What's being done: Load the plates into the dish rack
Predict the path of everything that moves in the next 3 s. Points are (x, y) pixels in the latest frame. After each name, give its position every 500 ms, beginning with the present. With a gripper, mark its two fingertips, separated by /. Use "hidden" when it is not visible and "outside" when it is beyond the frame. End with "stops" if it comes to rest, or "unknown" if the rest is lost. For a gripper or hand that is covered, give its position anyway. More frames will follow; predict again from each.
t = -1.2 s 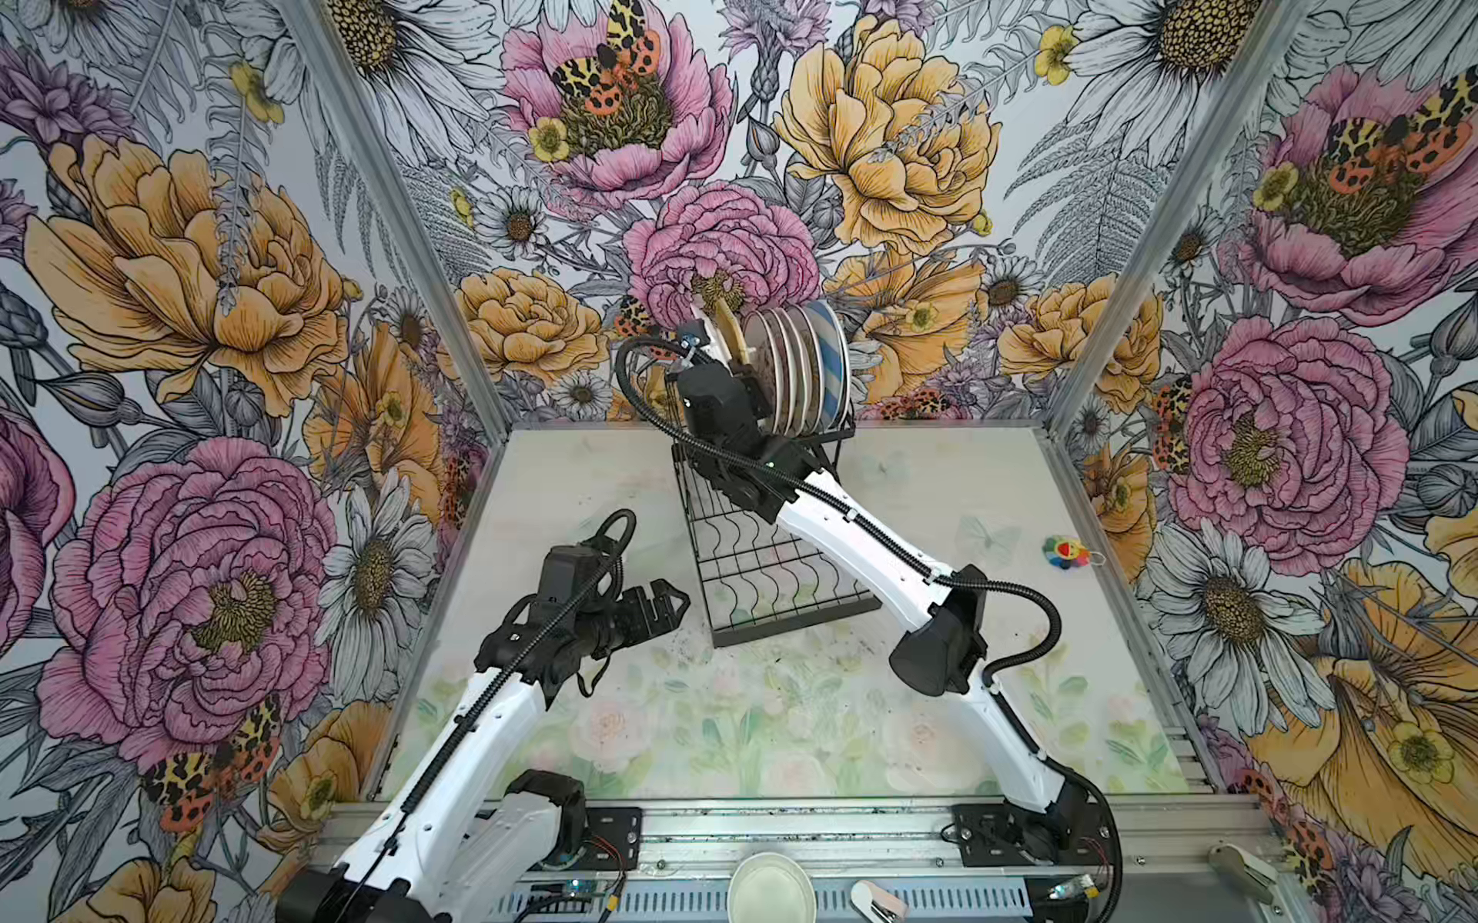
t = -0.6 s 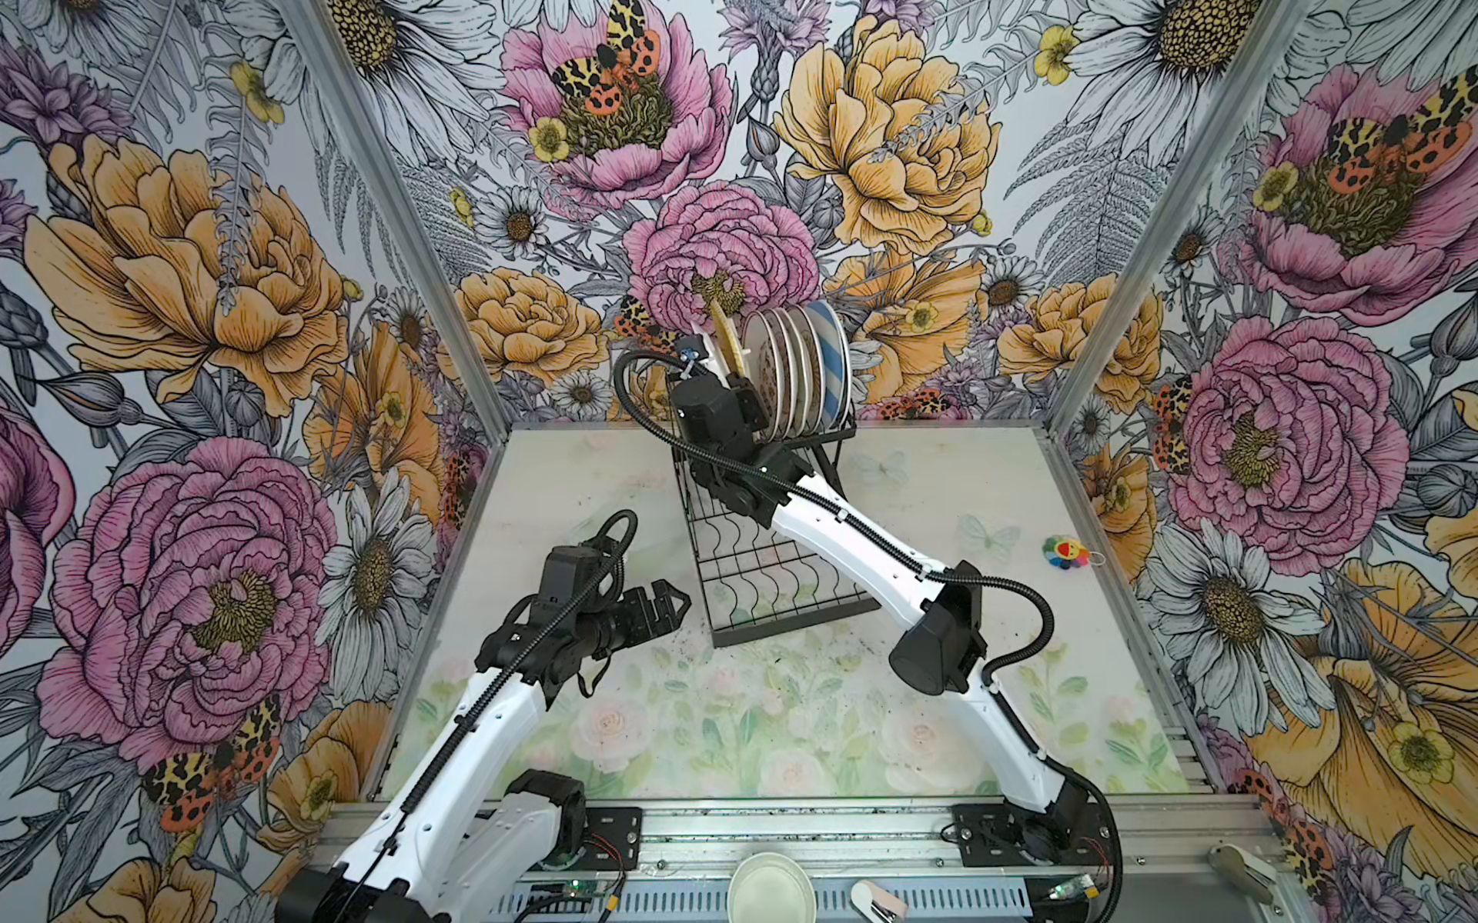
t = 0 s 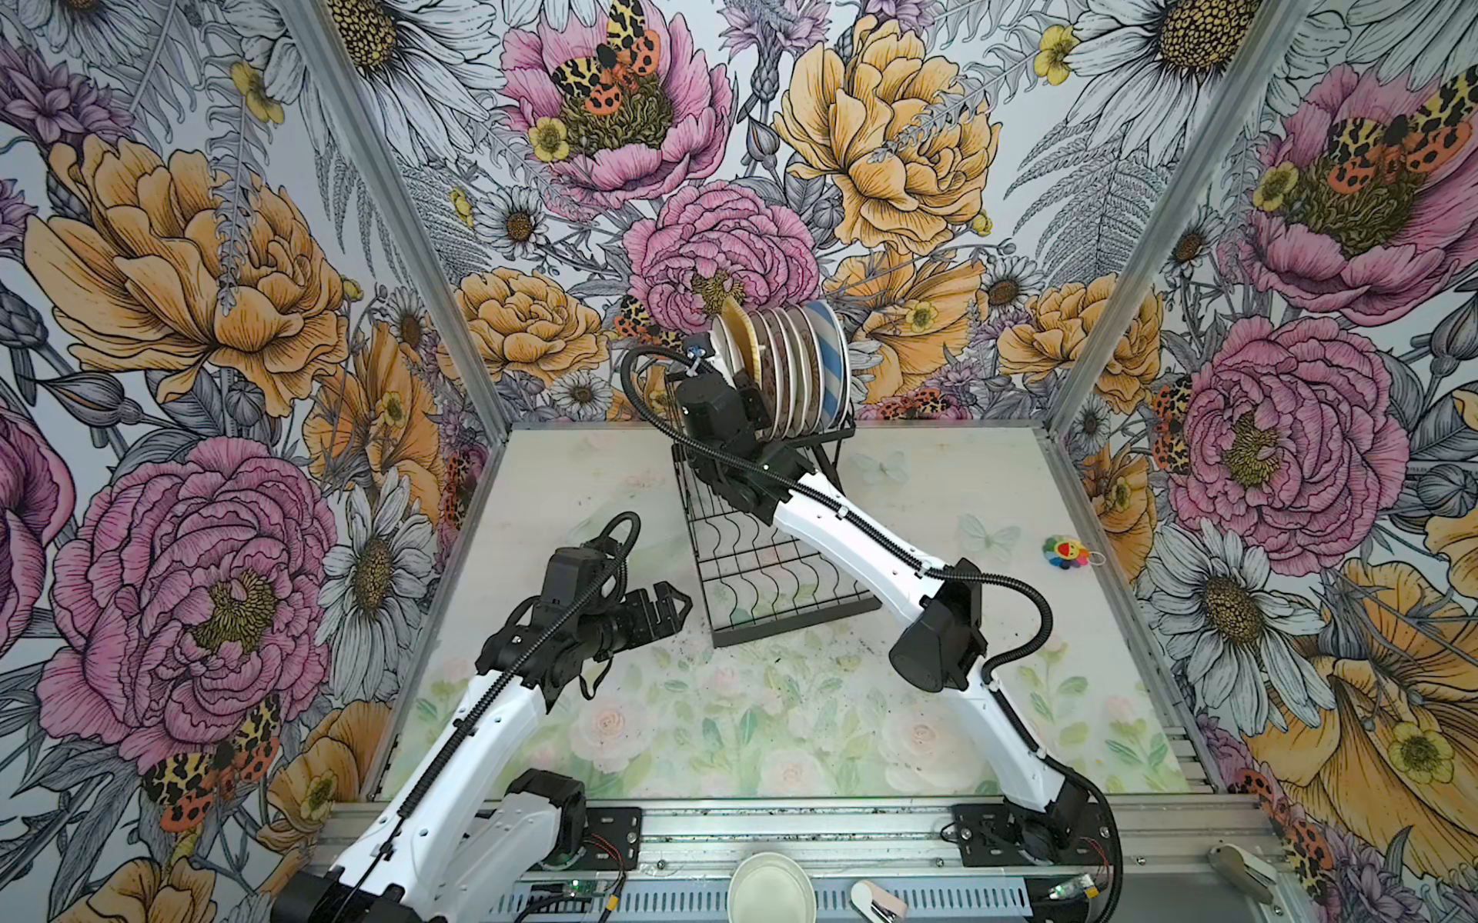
robot's left gripper: (639, 622)/(689, 603) (640, 622)/(690, 604) (637, 623)/(689, 605) (609, 604)/(660, 583) (579, 565)/(635, 549) (553, 546)/(612, 532) (544, 544)/(603, 534)
robot's right gripper: (732, 375)/(749, 370) (724, 374)/(745, 368) (730, 370)/(758, 362) (831, 440)/(871, 434) (905, 500)/(956, 498) (948, 520)/(1009, 525) (969, 536)/(1029, 543)

